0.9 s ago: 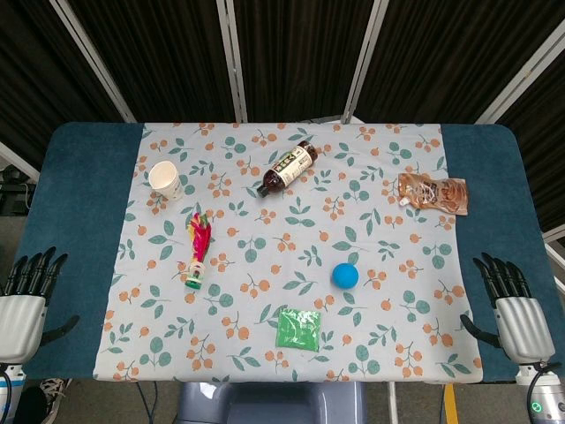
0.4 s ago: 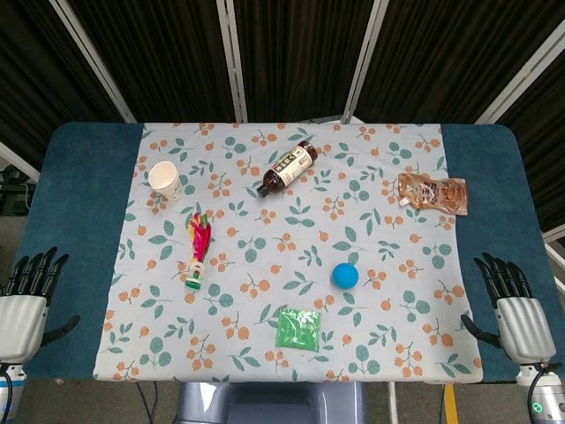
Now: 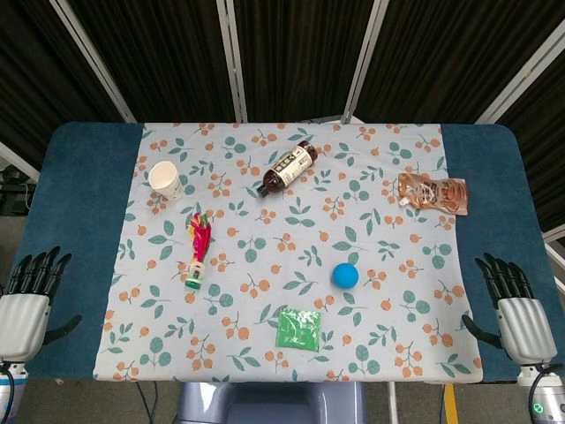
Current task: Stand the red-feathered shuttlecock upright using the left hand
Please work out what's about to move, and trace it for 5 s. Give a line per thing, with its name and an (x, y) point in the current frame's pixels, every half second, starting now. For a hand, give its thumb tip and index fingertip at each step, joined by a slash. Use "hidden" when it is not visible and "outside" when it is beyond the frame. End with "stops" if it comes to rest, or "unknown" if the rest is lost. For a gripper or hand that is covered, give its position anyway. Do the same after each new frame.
red-feathered shuttlecock: (198, 249) (198, 249) (198, 249) (198, 249) (198, 249) (198, 249) (199, 250) (200, 250) (201, 248) (207, 242) (215, 232)
left robot hand: (79, 317)/(70, 255) (100, 287)/(103, 238) (132, 239)/(142, 211) (165, 235)/(177, 212) (188, 234)/(199, 215) (191, 233)/(201, 216) (197, 229)/(204, 217) (200, 227)/(205, 218) (201, 225)/(207, 217) (205, 224)/(212, 217) (204, 229)/(213, 220)

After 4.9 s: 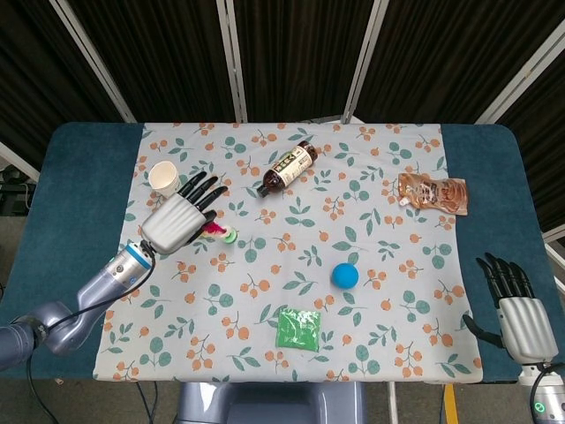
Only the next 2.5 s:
red-feathered shuttlecock: (215, 230) (217, 240) (221, 251) (227, 263) (229, 269) (233, 289)
left robot hand: (204, 228)/(213, 218) (207, 235)/(216, 225) (212, 244)/(221, 234) (221, 254)/(230, 242) (224, 262)/(246, 237) (205, 252)/(222, 212)

